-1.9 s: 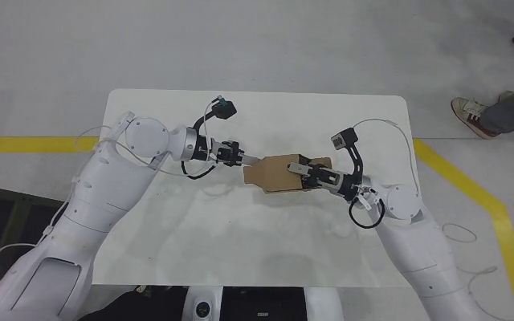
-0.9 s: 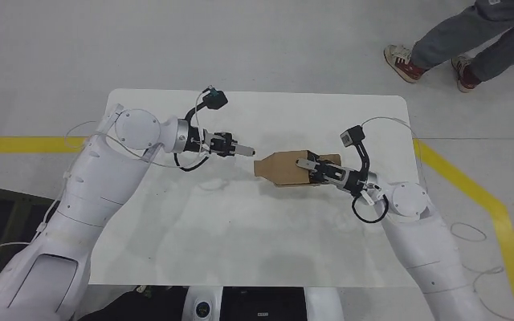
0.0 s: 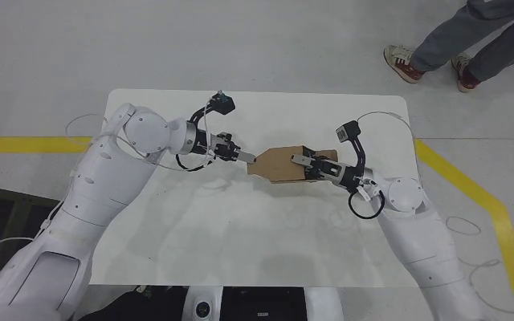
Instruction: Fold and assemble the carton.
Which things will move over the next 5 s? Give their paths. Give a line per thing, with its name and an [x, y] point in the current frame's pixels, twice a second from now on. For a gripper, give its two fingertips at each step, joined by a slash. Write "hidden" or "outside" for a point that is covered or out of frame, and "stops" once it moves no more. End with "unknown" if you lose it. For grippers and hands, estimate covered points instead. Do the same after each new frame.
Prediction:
brown cardboard carton: [289, 165] [286, 162] [284, 163] [283, 163] [282, 163] [280, 162] stops
robot's left gripper: [229, 143]/[255, 160] [234, 149]/[259, 164] [226, 141]/[251, 153] [232, 148]/[256, 159] [225, 142]/[249, 149] [229, 146]/[253, 153] [234, 152]/[257, 161] [237, 154]/[260, 164] [239, 153]/[261, 162] [238, 155]/[258, 164] [238, 152]/[256, 159]
robot's right gripper: [291, 157]/[291, 157] [285, 153]/[284, 154] [284, 155]/[284, 155] [282, 154]/[282, 154] [281, 154]/[281, 154] [279, 153]/[278, 153] stops

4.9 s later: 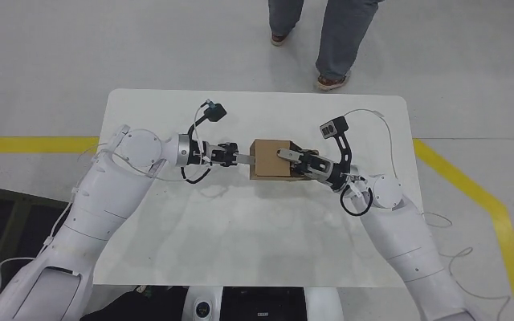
brown cardboard carton: [278, 160] [277, 161] [273, 171] [268, 184] [269, 177] [272, 177] [273, 177] [274, 176] [275, 176] [275, 176] [278, 167]
robot's left gripper: [237, 153]/[256, 161] [243, 151]/[261, 158] [227, 145]/[249, 159] [219, 135]/[238, 174] [217, 143]/[229, 190] [222, 146]/[233, 196] [245, 161]/[250, 212] [246, 153]/[255, 200] [249, 149]/[258, 195] [254, 146]/[263, 192] [258, 152]/[265, 199]
robot's right gripper: [277, 151]/[277, 151] [276, 152]/[276, 152] [277, 165]/[277, 165] [262, 176]/[262, 176] [263, 164]/[265, 171] [282, 167]/[283, 174] [305, 167]/[300, 169] [302, 180]/[302, 178] [291, 202]/[291, 202] [282, 206]/[282, 206] [276, 189]/[276, 189]

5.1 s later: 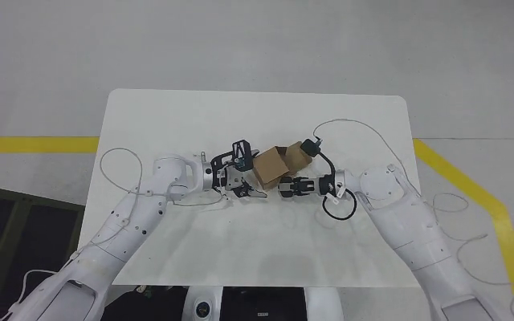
brown cardboard carton: [279, 165] [275, 165] [270, 167] [265, 172] [265, 175] [265, 178] stops
robot's left gripper: [257, 152]/[265, 199] [254, 151]/[265, 197] [253, 151]/[264, 196] [251, 153]/[261, 198] [248, 153]/[256, 199] stops
robot's right gripper: [277, 187]/[278, 187] [303, 172]/[303, 172] [286, 166]/[286, 166] [269, 174]/[269, 174] [266, 181]/[266, 181] [286, 175]/[287, 175] [270, 176]/[271, 176] [259, 180]/[259, 180] [272, 176]/[272, 176] [302, 179]/[303, 179] [297, 189]/[303, 189]

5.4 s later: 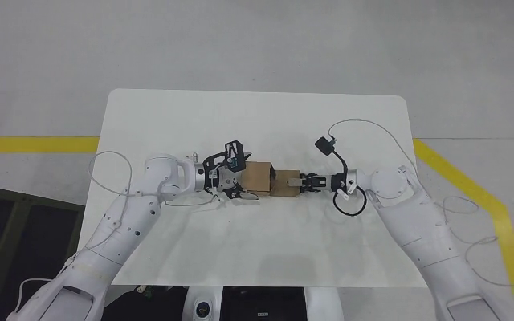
robot's left gripper: [249, 155]/[257, 201] [252, 156]/[259, 203] [252, 156]/[259, 203] [251, 157]/[258, 204] [251, 157]/[258, 203] [251, 156]/[258, 202] [251, 156]/[258, 202] [251, 156]/[258, 203] [250, 156]/[257, 203] [247, 150]/[256, 196] [215, 128]/[234, 167]
robot's right gripper: [287, 182]/[294, 183] [277, 170]/[282, 172] [273, 172]/[276, 174] [274, 173]/[276, 175] [275, 176]/[277, 176] [273, 177]/[276, 177] [274, 175]/[276, 175] [265, 174]/[266, 174] [267, 173]/[271, 173] [282, 165]/[287, 164] [313, 159]/[321, 131]

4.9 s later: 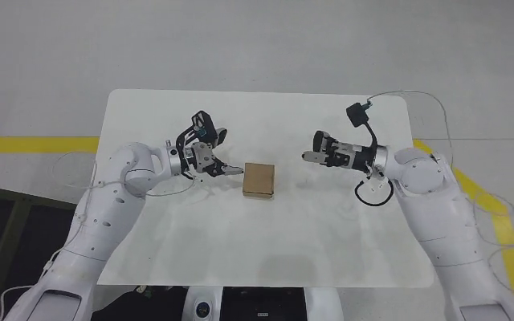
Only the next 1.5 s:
robot's left gripper: [226, 133]/[242, 174] [187, 104]/[212, 140] [177, 94]/[206, 130] [177, 94]/[206, 130]
robot's right gripper: [304, 157]/[309, 139] [341, 141]/[362, 106] [343, 138]/[370, 100] [343, 138]/[370, 100]

